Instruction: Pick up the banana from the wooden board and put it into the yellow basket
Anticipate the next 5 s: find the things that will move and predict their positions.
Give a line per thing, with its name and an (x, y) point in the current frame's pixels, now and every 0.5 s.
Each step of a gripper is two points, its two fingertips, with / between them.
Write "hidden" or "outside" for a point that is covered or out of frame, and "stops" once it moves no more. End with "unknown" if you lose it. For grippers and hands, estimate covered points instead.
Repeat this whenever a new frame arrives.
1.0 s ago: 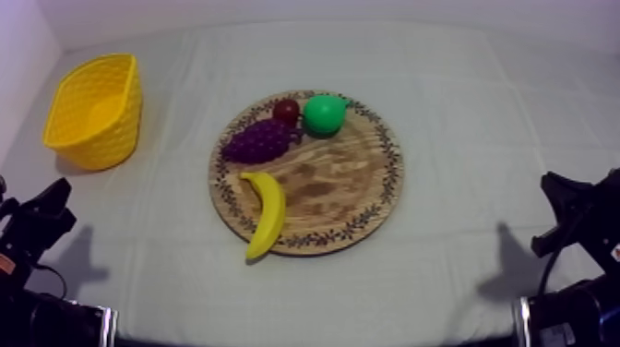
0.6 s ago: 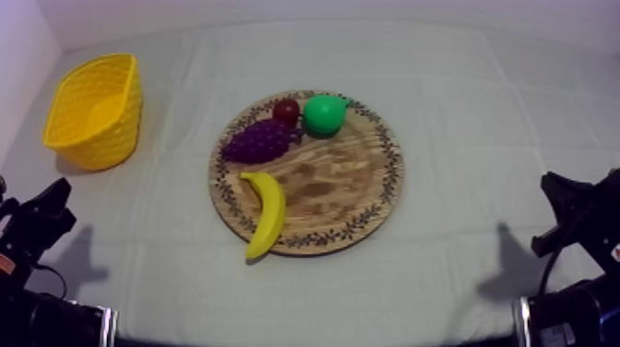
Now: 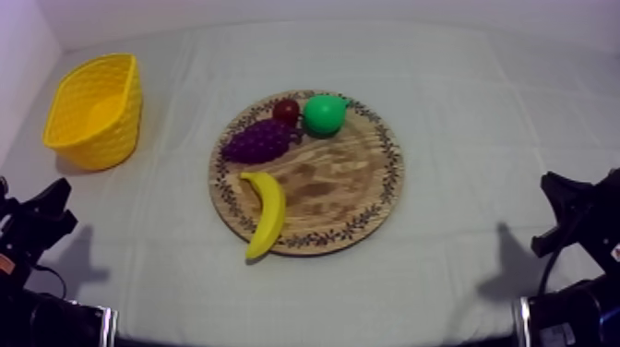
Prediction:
yellow banana: (267, 213) (267, 213) (267, 213) (267, 213) (267, 213) (267, 213) (267, 213) (270, 213) (271, 213) (245, 184) (185, 112)
robot's left gripper: (68, 185)/(68, 185) (58, 163)/(58, 163) (96, 83)/(96, 83) (193, 147)/(194, 147) (203, 188)/(232, 191) (210, 202)/(243, 203) (240, 216)/(275, 217) (258, 217)/(297, 216) (260, 213)/(295, 212) (254, 213)/(281, 213) (228, 132)/(259, 126)

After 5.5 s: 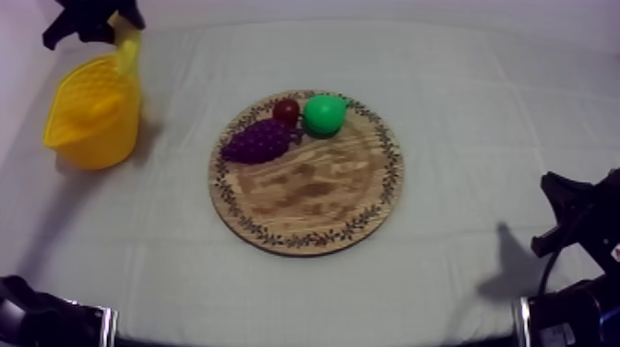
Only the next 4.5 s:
yellow banana: (125, 41) (79, 75) (87, 100) (98, 121) stops
robot's left gripper: (115, 46)/(141, 32) (75, 82)/(95, 70) (84, 106)/(103, 94) (94, 111)/(116, 98) (90, 88)/(93, 86) (65, 106)/(65, 106) (54, 170)/(54, 170) (63, 188)/(63, 188) stops

